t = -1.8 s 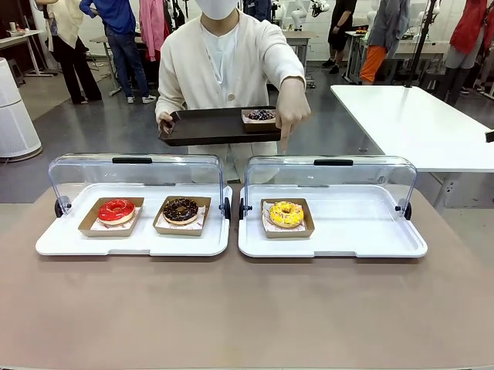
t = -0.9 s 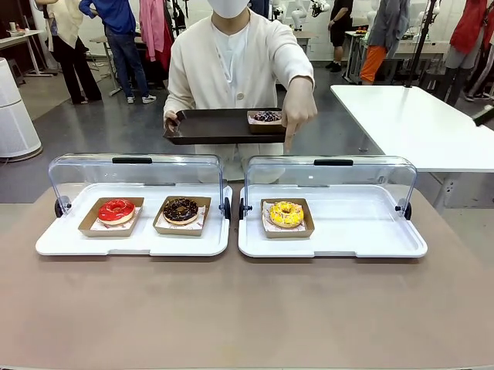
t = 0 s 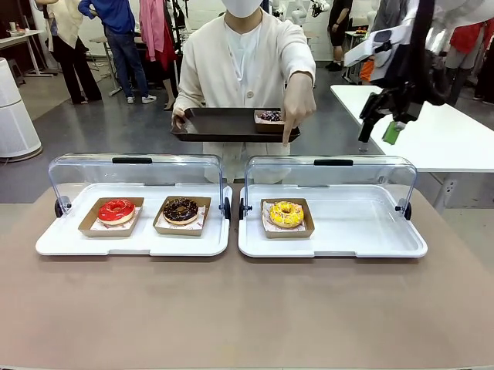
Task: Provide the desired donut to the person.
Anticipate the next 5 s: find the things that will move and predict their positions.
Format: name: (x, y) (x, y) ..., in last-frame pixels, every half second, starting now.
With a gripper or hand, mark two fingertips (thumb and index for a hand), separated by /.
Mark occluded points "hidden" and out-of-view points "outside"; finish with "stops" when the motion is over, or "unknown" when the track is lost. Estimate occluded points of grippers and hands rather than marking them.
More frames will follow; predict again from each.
robot's right gripper: (363, 141)/(387, 143) (353, 146)/(377, 146) (353, 146)/(378, 146) (320, 158)/(341, 161) (302, 173)/(306, 189) (303, 184)/(307, 200) (303, 183)/(307, 199) (296, 194)/(300, 214) (300, 215)/(305, 238) (312, 224)/(319, 249) (308, 226)/(318, 251)

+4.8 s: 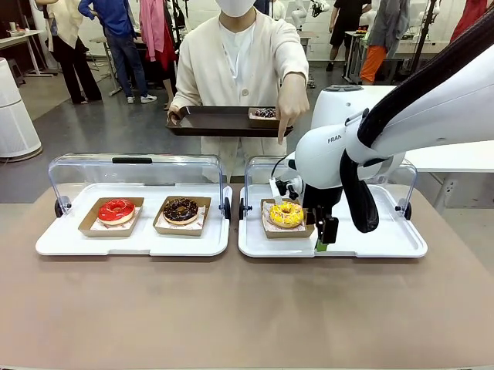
yellow donut in a paper box: (287, 217) (287, 217) (287, 217) (287, 217) (287, 217) (287, 217) (287, 220) (288, 222) (287, 221) (286, 208) (284, 178)
hand on the right: (278, 119)/(280, 144) (278, 120)/(281, 145) (279, 121)/(281, 146) (279, 122)/(282, 146) (279, 122)/(282, 146) (279, 122)/(282, 146) (285, 119)/(285, 141) (291, 116)/(289, 136) (294, 115)/(291, 133) (295, 116)/(292, 133) outside
robot's right gripper: (310, 225)/(320, 250) (307, 228)/(316, 252) (303, 224)/(311, 247) (305, 227)/(312, 250) (303, 228)/(309, 251) (302, 240)/(303, 245) (302, 241)/(303, 245) (303, 243)/(303, 243) (300, 237)/(300, 237) (305, 224)/(305, 224) (302, 179)/(302, 179)

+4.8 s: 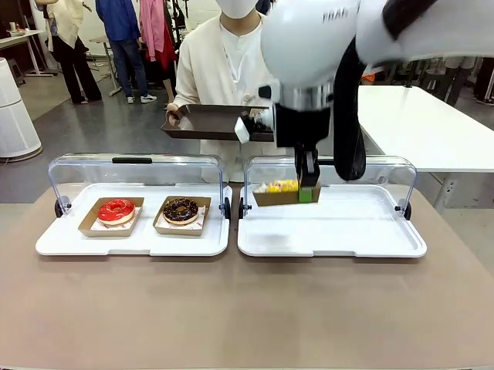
yellow donut in a paper box: (286, 193) (279, 156) (279, 156) (279, 156) (279, 156) (274, 145) (246, 90) (228, 95) (214, 114) (199, 133) (197, 136)
dark serving tray: (228, 123) (229, 120) (228, 127) (228, 140) (228, 140) (228, 140) (228, 140) (228, 139) (226, 138) stops
chocolate donut with pastel sprinkles in a paper box: (269, 120) (272, 116) (276, 124) (279, 134) (280, 134) (280, 134) (280, 134) (280, 134) stops
hand on the left: (178, 113)/(173, 124) (178, 111)/(173, 122) (170, 113)/(164, 128) (164, 124)/(159, 143) (165, 125)/(159, 144) (165, 125)/(160, 144) (164, 124)/(158, 144) (162, 123)/(157, 143) (161, 123)/(156, 143) (159, 122)/(154, 142) (157, 121)/(151, 142)
robot's right gripper: (305, 201)/(305, 201) (300, 161)/(300, 161) (299, 161)/(299, 161) (299, 161)/(299, 161) (299, 161)/(299, 161) (298, 159)/(298, 160) (266, 91)/(267, 92) (232, 110)/(232, 111) (221, 129)/(221, 129) (212, 142)/(212, 152) (211, 134)/(211, 151)

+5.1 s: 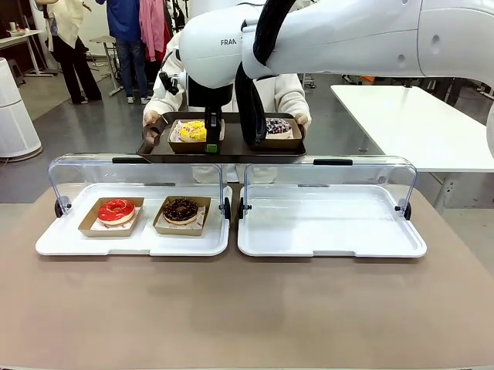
yellow donut in a paper box: (196, 136) (194, 135) (193, 131) (199, 122) (218, 115) (247, 116) hidden hidden (392, 119) (405, 124) (423, 132)
dark serving tray: (222, 137) (220, 136) (220, 134) (225, 125) (239, 118) (259, 118) hidden hidden (386, 117) (397, 120) (413, 128)
chocolate donut with pastel sprinkles in a paper box: (276, 132) (274, 131) (273, 128) (273, 121) (281, 113) (294, 110) hidden hidden hidden (394, 111) (401, 115)
hand on the left: (156, 121)/(151, 142) (154, 120)/(148, 141) (153, 118)/(148, 138) (160, 111)/(155, 129) (180, 106)/(179, 123) (208, 110)/(212, 128) (265, 113)/(272, 129) (331, 116)/(338, 128) (376, 122)/(385, 129) (407, 135)/(417, 143) (429, 145)/(441, 154)
hand on the right: (297, 119)/(302, 136) (296, 119)/(300, 135) (296, 116)/(300, 132) (296, 114)/(299, 129) outside (299, 99)/(306, 107) outside outside outside (372, 103)/(384, 103) (380, 107)/(392, 107)
robot's right gripper: (212, 129)/(211, 152) (212, 126)/(211, 150) (222, 121)/(222, 143) (257, 120)/(260, 147) (328, 168)/(331, 202) (335, 178)/(338, 211) (333, 177)/(337, 210) (333, 177)/(337, 210) (333, 177)/(337, 210) (349, 168)/(360, 198) (465, 155)/(482, 188)

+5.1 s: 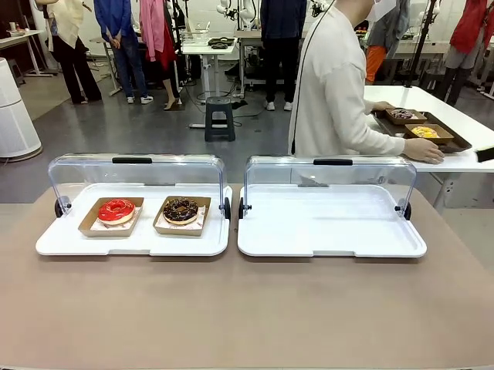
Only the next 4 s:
robot's right gripper: (482, 158)/outside outside outside outside outside outside outside stops

